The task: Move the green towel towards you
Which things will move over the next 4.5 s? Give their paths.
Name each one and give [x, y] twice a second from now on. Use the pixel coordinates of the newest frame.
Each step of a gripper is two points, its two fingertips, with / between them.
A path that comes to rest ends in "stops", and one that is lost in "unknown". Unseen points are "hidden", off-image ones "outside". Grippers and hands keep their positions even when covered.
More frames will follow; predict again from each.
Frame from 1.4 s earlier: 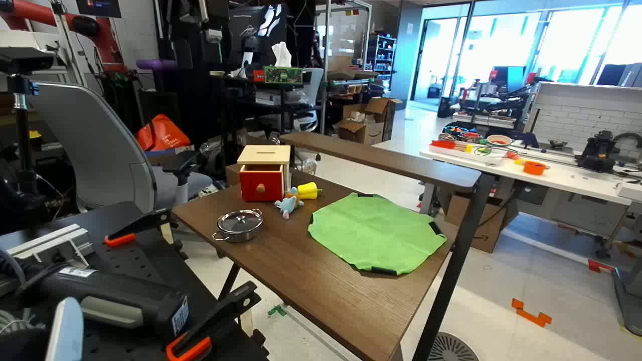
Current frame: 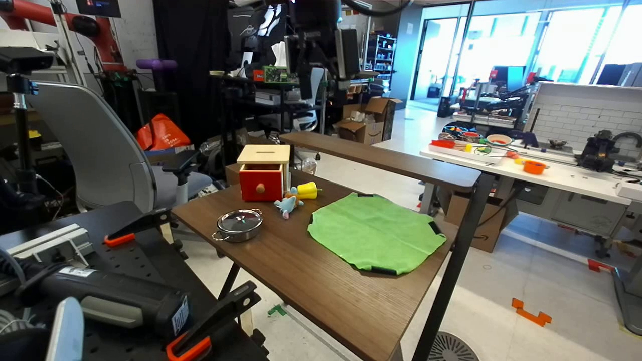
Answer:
green towel: [376, 233] [376, 233] [376, 233] [376, 234] [375, 236] [374, 239] [363, 244] [336, 251] [314, 263] [311, 265]
gripper: [341, 105]/[309, 100] [381, 168]/[352, 153] [402, 200]/[375, 183] [404, 220]/[378, 202] [399, 241]/[374, 223] [397, 249]/[370, 232] [388, 259]/[360, 243] [362, 265]/[335, 249] [338, 278]/[310, 260] [344, 257]/[315, 240]

